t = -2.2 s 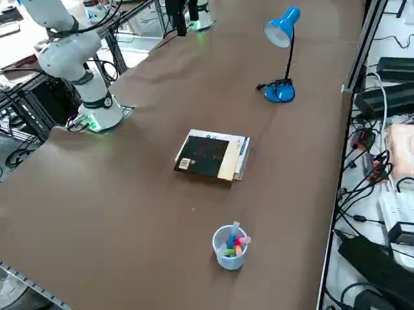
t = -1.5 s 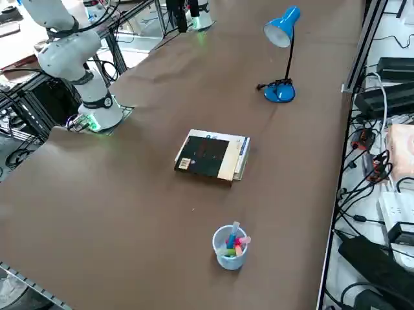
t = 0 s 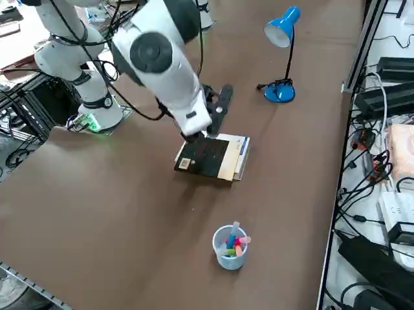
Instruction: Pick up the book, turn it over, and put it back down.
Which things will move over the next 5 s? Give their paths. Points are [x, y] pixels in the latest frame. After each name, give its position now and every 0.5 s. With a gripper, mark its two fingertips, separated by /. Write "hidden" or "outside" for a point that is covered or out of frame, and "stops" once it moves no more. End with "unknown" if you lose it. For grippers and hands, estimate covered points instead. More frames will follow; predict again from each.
gripper: [201, 137]/[211, 111] [195, 160]/[205, 136] [192, 175]/[202, 155] [194, 184]/[202, 165] [199, 179]/[206, 161] [199, 180]/[202, 162] [202, 176]/[203, 159] [203, 176]/[204, 160] [205, 174]/[205, 159] [205, 170]/[205, 161] [204, 164]/[204, 162]

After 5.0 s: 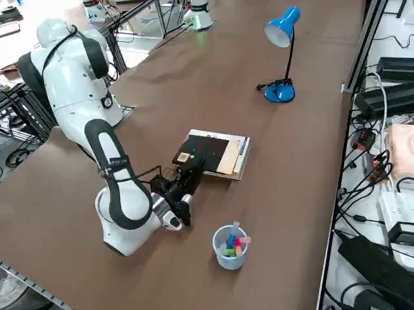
black book with beige stripe: [208, 154] [192, 147] [184, 140] [196, 133] [208, 126] [214, 121] [218, 120] [216, 127] [215, 134] [214, 140] [214, 144]
gripper: [204, 164]/[204, 162] [202, 153]/[202, 151] [200, 136]/[201, 132] [206, 122]/[207, 119] [218, 109]/[218, 108] [221, 101]/[221, 101] [224, 104]/[224, 105] [222, 111]/[222, 112] [220, 119]/[220, 120] [218, 125]/[218, 126] [218, 128]/[219, 129]

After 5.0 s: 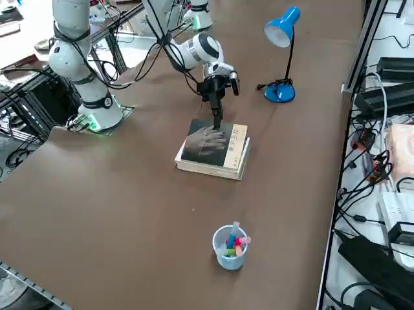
gripper: [218, 128]/[219, 129] [217, 131]/[218, 132] [217, 131]/[218, 132] [216, 131]/[218, 134] [215, 124]/[220, 134] [214, 122]/[220, 132] [216, 127]/[223, 133] [214, 128]/[221, 131] [213, 129]/[221, 130] [214, 129]/[223, 127] [215, 126]/[224, 123]

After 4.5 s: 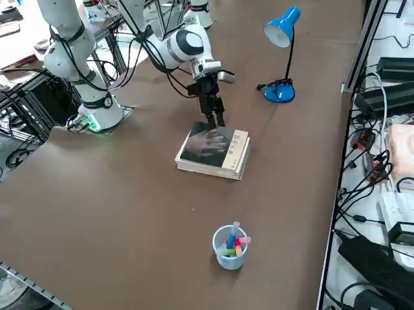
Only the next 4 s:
gripper: [214, 129]/[223, 127] [215, 126]/[224, 123] [216, 122]/[227, 118] [220, 113]/[231, 108] [220, 97]/[231, 90] [211, 71]/[222, 61] [202, 44]/[216, 31] [187, 31]/[204, 17] [174, 32]/[188, 17]

